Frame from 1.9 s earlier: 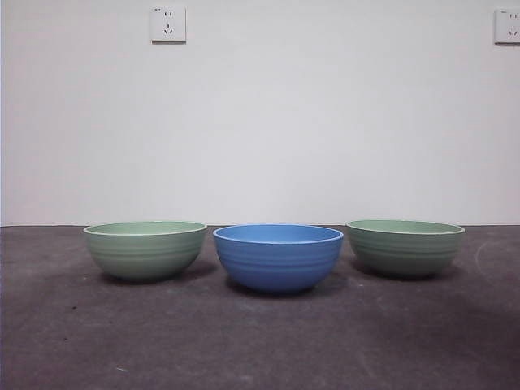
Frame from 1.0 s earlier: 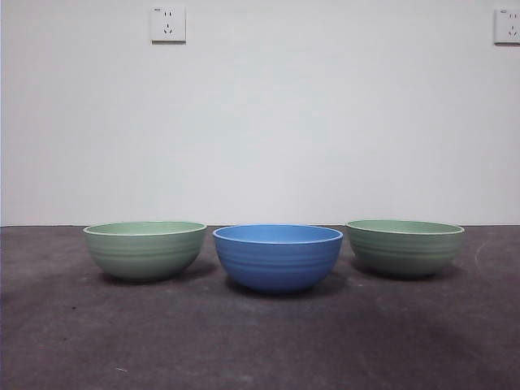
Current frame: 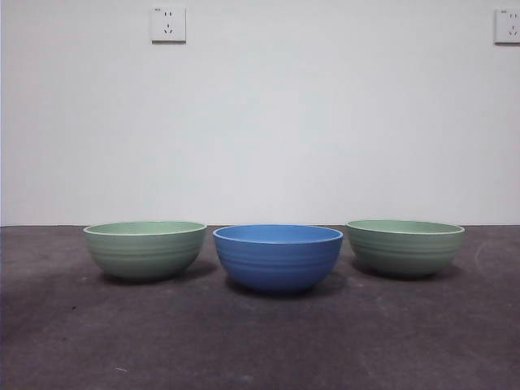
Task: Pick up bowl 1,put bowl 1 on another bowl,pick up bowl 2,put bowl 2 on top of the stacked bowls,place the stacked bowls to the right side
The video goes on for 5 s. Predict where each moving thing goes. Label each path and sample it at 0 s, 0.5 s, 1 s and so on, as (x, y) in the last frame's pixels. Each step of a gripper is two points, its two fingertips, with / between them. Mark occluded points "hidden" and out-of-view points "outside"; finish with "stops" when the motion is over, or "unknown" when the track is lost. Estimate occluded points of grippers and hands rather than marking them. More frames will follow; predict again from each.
green bowl: (405, 248) (405, 248) (405, 248) (405, 248) (405, 248) (405, 248) (404, 241) (369, 147) (298, 189) (276, 225) (277, 236)
right gripper: outside outside (491, 21)/(518, 58) (450, 116)/(518, 150) (424, 190)/(499, 216) (436, 227)/(471, 239) (449, 236)/(459, 239) (415, 147)/(422, 148) (347, 185)/(354, 186) (325, 221)/(332, 221) (338, 117)/(370, 131)

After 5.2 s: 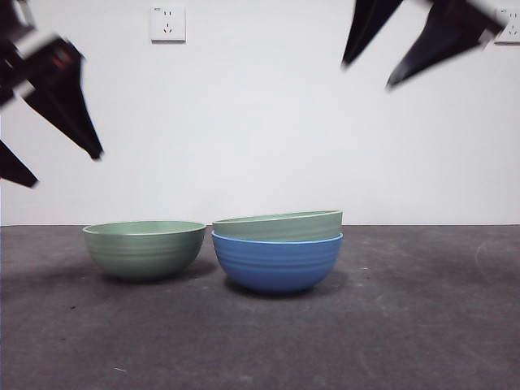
green bowl: (278, 241) (278, 241) (278, 241) (278, 241) (278, 241) (278, 241) (278, 241) (278, 241) (281, 241) (286, 232) (342, 198)
green bowl: (145, 250) (145, 250) (138, 248) (173, 167) (262, 173) (277, 223) (277, 223) (277, 223) (281, 223) (287, 213) (342, 181)
blue bowl: (278, 258) (278, 258) (278, 258) (278, 258) (278, 258) (278, 258) (278, 258) (278, 258) (280, 260) (285, 250) (340, 214)
left gripper: (35, 184)/(99, 157) (62, 234)/(122, 227) (81, 236)/(96, 234) (123, 153)/(129, 152) (208, 161)/(213, 161) (213, 189)/(226, 185) (184, 121)/(222, 106) outside outside outside outside
right gripper: (344, 66)/(388, 86) outside outside outside outside outside (366, 28)/(438, 70) (306, 186)/(371, 209) (311, 241)/(353, 261) (327, 221)/(346, 234) (379, 190)/(401, 200)

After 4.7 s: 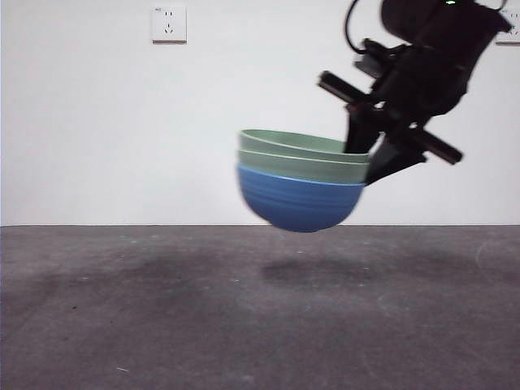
green bowl: (303, 181) (376, 214) (422, 234) stops
green bowl: (305, 163) (376, 197) (422, 219) stops
blue bowl: (301, 197) (375, 229) (422, 250) stops
right gripper: (341, 173)/(362, 184) (412, 205)/(435, 214) (451, 228)/(481, 238) (456, 190)/(496, 203) outside outside outside outside outside outside outside

